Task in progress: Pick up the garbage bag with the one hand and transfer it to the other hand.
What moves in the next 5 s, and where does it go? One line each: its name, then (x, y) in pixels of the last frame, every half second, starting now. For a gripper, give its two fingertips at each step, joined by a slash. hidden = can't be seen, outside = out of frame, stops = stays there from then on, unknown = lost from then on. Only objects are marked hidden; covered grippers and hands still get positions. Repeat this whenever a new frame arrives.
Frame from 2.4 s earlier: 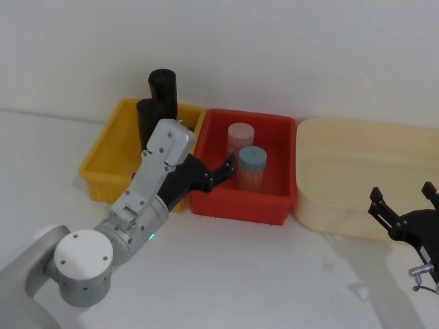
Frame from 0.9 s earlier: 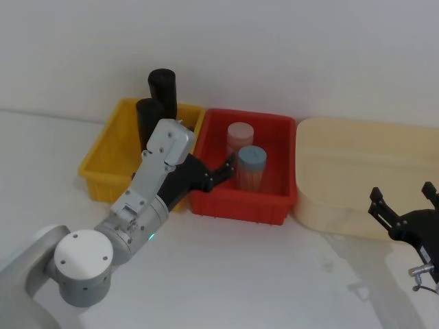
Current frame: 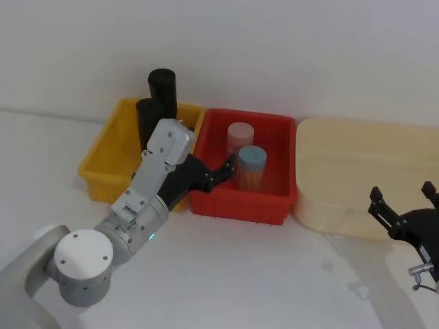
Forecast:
left gripper: (190, 130)/(233, 157) (184, 123)/(227, 152) (114, 106)/(158, 136) (59, 101)/(104, 122) (80, 107)/(119, 127) (101, 110)/(136, 130) (119, 109)/(150, 131) (131, 108)/(159, 128) (138, 107)/(162, 125) (143, 107)/(164, 123) (143, 107)/(164, 123)
right gripper: (375, 190)/(427, 184) (357, 179)/(406, 169) (320, 151)/(365, 138) (290, 143)/(331, 125) (274, 139)/(314, 120) (261, 135)/(301, 116) (262, 134)/(301, 114) (267, 131)/(305, 112) (266, 132)/(303, 113) (261, 138)/(298, 119) (246, 151)/(282, 132)

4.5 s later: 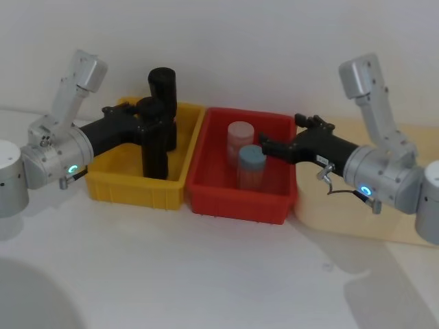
black garbage bag roll: (153, 137) (153, 137) (153, 137) (153, 137) (153, 137) (153, 137) (153, 137) (153, 137) (153, 137) (156, 112) (175, 80)
toothpick jar with blue lid: (252, 168) (252, 168) (252, 168) (252, 168) (252, 168) (251, 168) (250, 168) (249, 169) (249, 169) (250, 146) (266, 118)
left gripper: (143, 107)/(164, 123) (143, 107)/(164, 123) (144, 107)/(164, 122) (144, 107)/(164, 122) (144, 106)/(164, 122) (144, 106)/(164, 122) (144, 106)/(164, 122) (144, 106)/(164, 121) (144, 106)/(164, 121) (145, 79)/(167, 95) (164, 45)/(186, 63)
right gripper: (261, 138)/(298, 119) (246, 151)/(282, 132) (237, 156)/(270, 136) (235, 158)/(269, 139) (234, 160)/(268, 142) (235, 160)/(264, 144) (236, 160)/(261, 146) (237, 160)/(259, 147) (237, 160)/(259, 147) (238, 136)/(261, 122) (253, 107)/(279, 92)

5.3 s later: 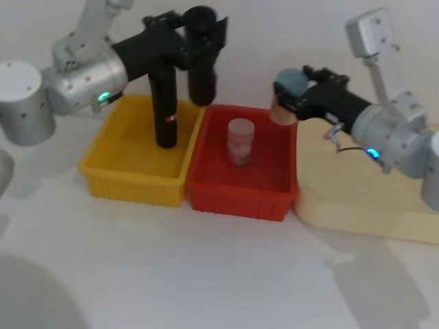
black garbage bag roll: (201, 56) (252, 58) (304, 60) (326, 60) (333, 60) stops
toothpick jar with blue lid: (289, 97) (340, 108) (390, 119) (385, 180) (383, 161) (377, 162) stops
left gripper: (190, 19)/(213, 40) (244, 19)/(266, 40) (297, 19)/(318, 41) (320, 20)/(341, 41) (328, 20)/(348, 41) stops
right gripper: (276, 86)/(305, 70) (326, 98)/(357, 83) (376, 109)/(409, 95) (389, 110)/(431, 96) (389, 110)/(438, 95) (361, 93)/(409, 74) (347, 86)/(394, 68) (332, 80)/(379, 61) (317, 73)/(364, 55) (311, 71)/(357, 54) (305, 66)/(351, 52)

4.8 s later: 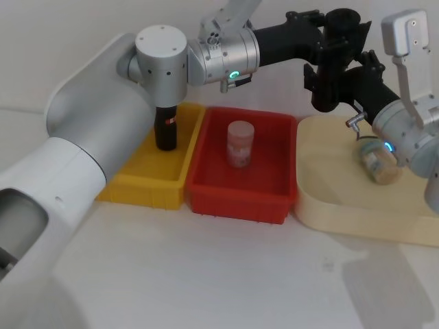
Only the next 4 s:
black garbage bag roll: (335, 60) (335, 60) (333, 60) (332, 60) (333, 59) (354, 54) (389, 70) (408, 126) (428, 181)
left gripper: (331, 20)/(350, 41) (331, 20)/(350, 41) (331, 20)/(350, 41) (331, 19)/(350, 41) (331, 16)/(354, 41) (332, 11)/(361, 42) stops
right gripper: (307, 68)/(353, 53) (303, 64)/(348, 50) (305, 64)/(343, 51) (308, 64)/(339, 53) (311, 64)/(339, 53) (331, 60)/(360, 49) (366, 56)/(396, 45) (387, 58)/(416, 47) (408, 59)/(435, 49)

